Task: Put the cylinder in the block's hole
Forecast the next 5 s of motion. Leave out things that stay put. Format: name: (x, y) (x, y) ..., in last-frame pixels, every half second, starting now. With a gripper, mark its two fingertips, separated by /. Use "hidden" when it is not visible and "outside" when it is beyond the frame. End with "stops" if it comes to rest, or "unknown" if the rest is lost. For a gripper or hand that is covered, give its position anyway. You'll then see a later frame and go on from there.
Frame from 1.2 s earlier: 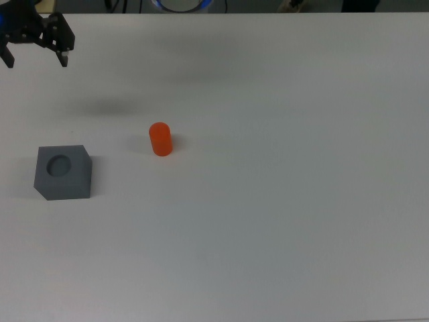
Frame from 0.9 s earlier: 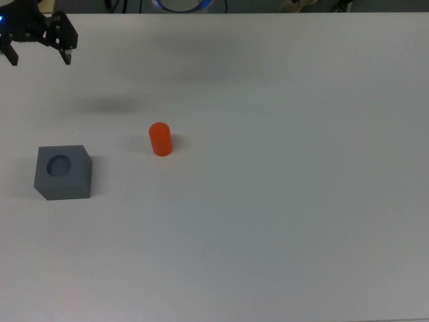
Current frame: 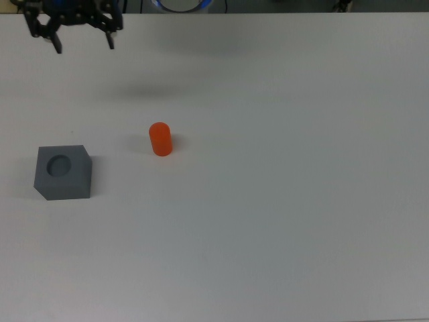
orange cylinder: (161, 139) (161, 139) (161, 139) (158, 142) (104, 146) (68, 149) (47, 152) (48, 153) (52, 154) (54, 158) (54, 160)
gripper: (62, 50)/(110, 46) (118, 102)/(160, 94) (136, 132)/(175, 123) (152, 141)/(173, 136) (93, 143)/(119, 143) (33, 138)/(58, 142) (31, 144)/(55, 147) (32, 145)/(57, 149) (37, 147)/(61, 150) (39, 148)/(63, 152) (26, 137)/(72, 142)

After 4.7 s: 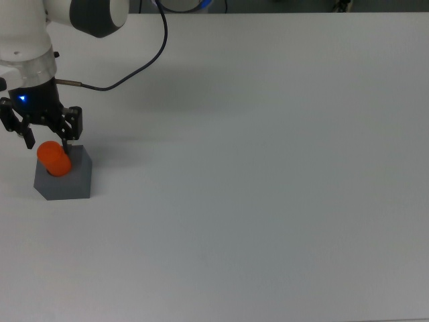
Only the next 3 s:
gripper: (34, 147)/(67, 151) (29, 116)/(76, 121) (52, 84)/(102, 85) stops

